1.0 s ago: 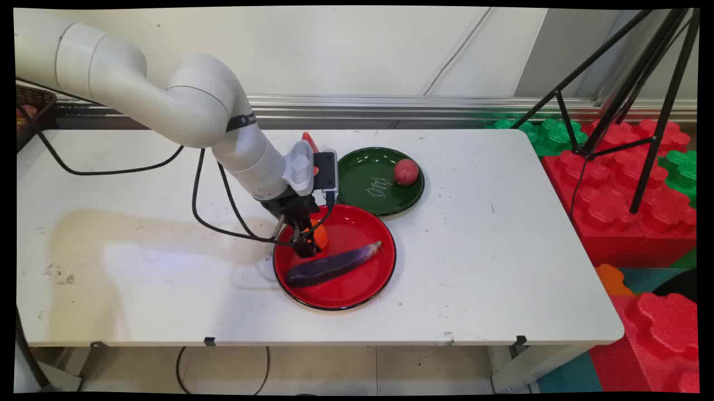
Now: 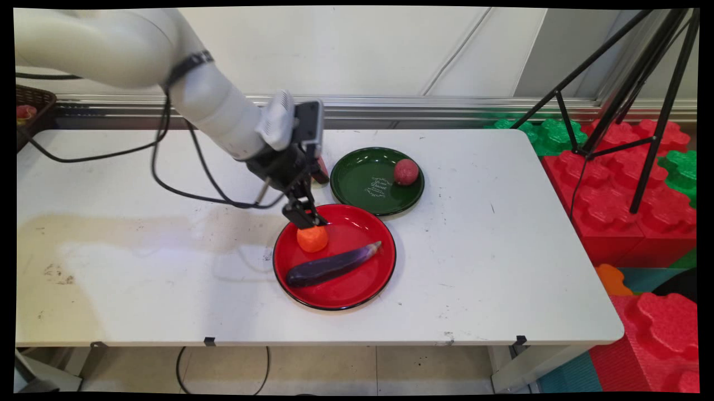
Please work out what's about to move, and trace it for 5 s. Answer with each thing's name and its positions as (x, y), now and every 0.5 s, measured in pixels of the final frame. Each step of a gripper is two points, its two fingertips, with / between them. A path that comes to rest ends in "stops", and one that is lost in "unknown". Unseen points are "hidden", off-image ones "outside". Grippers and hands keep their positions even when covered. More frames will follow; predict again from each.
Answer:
purple eggplant: (331, 266) (331, 266) (331, 266) (331, 266) (331, 266) (331, 266) (331, 266) (337, 265) (336, 246) (343, 199) (353, 152)
black robot gripper: (324, 223)/(326, 182) (305, 213)/(307, 169) (288, 214)/(285, 168) (291, 238)/(285, 190) (302, 267)/(296, 221) (315, 286)/(307, 245) (325, 294)/(317, 255) (326, 282)/(320, 260) (325, 261)/(319, 240) (334, 217)/(327, 197) (350, 168)/(340, 151)

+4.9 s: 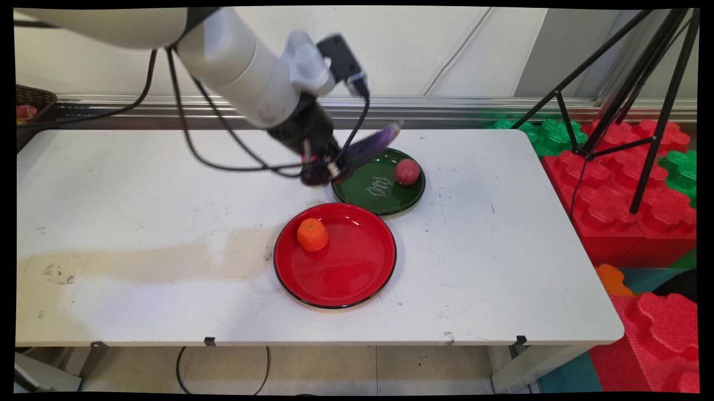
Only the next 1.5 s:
purple eggplant: (349, 158) (365, 136) (375, 129) (374, 143)
black robot gripper: (345, 174)/(335, 156) (366, 151)/(353, 136) (379, 142)/(364, 130) (379, 154)/(365, 141)

